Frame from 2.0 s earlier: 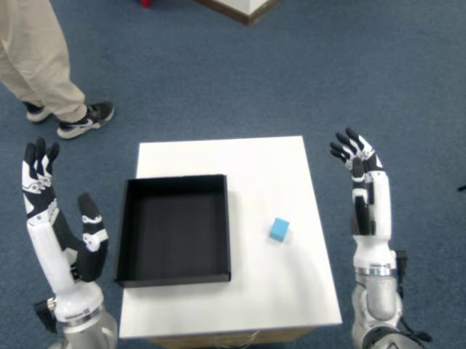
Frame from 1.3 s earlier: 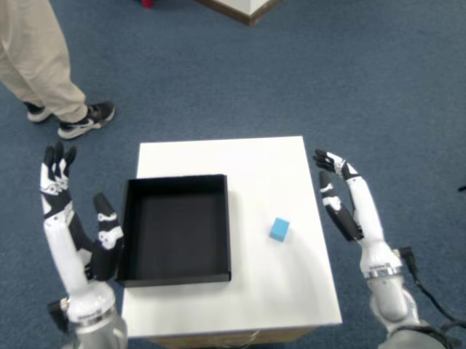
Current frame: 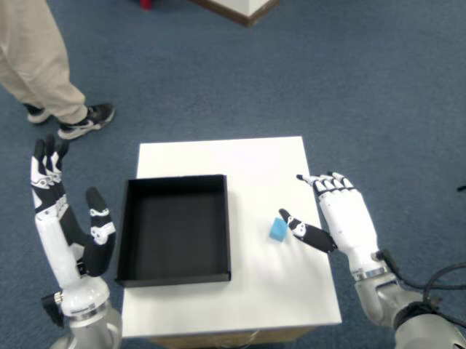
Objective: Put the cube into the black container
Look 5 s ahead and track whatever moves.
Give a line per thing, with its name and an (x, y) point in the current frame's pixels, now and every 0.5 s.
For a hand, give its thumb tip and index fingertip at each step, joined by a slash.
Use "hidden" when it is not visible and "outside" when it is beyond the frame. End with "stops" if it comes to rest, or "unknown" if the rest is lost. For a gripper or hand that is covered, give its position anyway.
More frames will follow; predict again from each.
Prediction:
left robot hand: (92, 190)/(39, 142) (92, 192)/(38, 138) (86, 190)/(33, 134) (83, 188)/(32, 132) (85, 186)/(34, 128) (93, 185)/(40, 125) (106, 186)/(48, 123) (103, 186)/(44, 121) (101, 185)/(43, 119) (96, 185)/(41, 120) (95, 191)/(42, 127)
right robot hand: (281, 211)/(298, 177) (282, 215)/(301, 180) (278, 223)/(297, 189) (274, 231)/(292, 198) (274, 241)/(292, 207) (273, 242)/(291, 209) (269, 235)/(285, 203) (262, 227)/(279, 195) (262, 229)/(277, 198) (269, 238)/(280, 214) (275, 243)/(286, 220)

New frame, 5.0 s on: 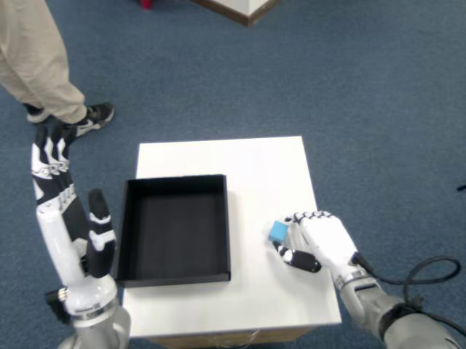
blue cube: (278, 232) (278, 232) (277, 232) (278, 232) (278, 233) (281, 234) (283, 233) (284, 234) stops
left robot hand: (95, 191)/(42, 127) (92, 195)/(36, 126) (88, 201)/(33, 127) (93, 199)/(40, 127) (97, 196)/(42, 128) (99, 199)/(43, 132) (104, 201)/(50, 132) (103, 201)/(50, 133) (102, 201)/(50, 134) (100, 201)/(49, 135) (106, 201)/(53, 136)
right robot hand: (275, 243)/(286, 220) (276, 243)/(287, 220) (273, 242)/(283, 220) (272, 242)/(282, 220) (272, 241)/(283, 221) (275, 239)/(288, 225) (276, 239)/(290, 224) (278, 241)/(292, 225) (279, 244)/(294, 227) stops

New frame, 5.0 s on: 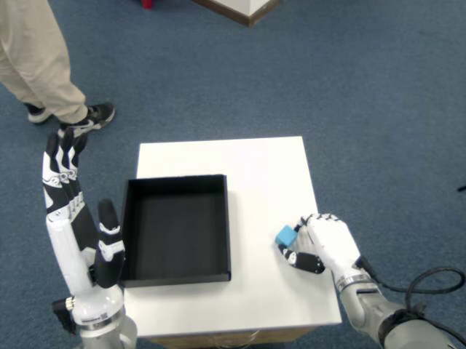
blue cube: (286, 236) (275, 224) (250, 199) (229, 195) (210, 196) (195, 199) (195, 208) (197, 225) (210, 233) (216, 235) (216, 235)
left robot hand: (106, 201)/(53, 136) (100, 198)/(47, 132) (85, 194)/(31, 124) (89, 192)/(34, 123) (99, 192)/(43, 122) (108, 191)/(52, 122) (118, 189)/(59, 122) (122, 191)/(63, 123) (122, 194)/(62, 125) (114, 193)/(54, 125) (102, 191)/(42, 124)
right robot hand: (280, 246)/(296, 229) (268, 234)/(284, 215) (243, 212)/(259, 188) (223, 209)/(238, 182) (205, 211)/(219, 182) (191, 214)/(203, 184) (192, 223)/(203, 192) (190, 234)/(198, 194) (189, 236)/(197, 197) (210, 215)/(217, 186) (245, 181)/(252, 163)

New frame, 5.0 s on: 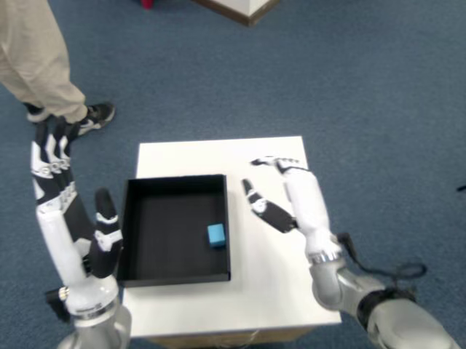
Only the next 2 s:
left robot hand: (102, 191)/(42, 124) (89, 191)/(36, 132) (80, 188)/(33, 134) (76, 184)/(30, 132) (76, 181)/(32, 131)
right robot hand: (245, 181)/(252, 163) (294, 162)/(290, 143) (313, 160)/(302, 139) (320, 158)/(308, 137) (323, 155)/(309, 135)

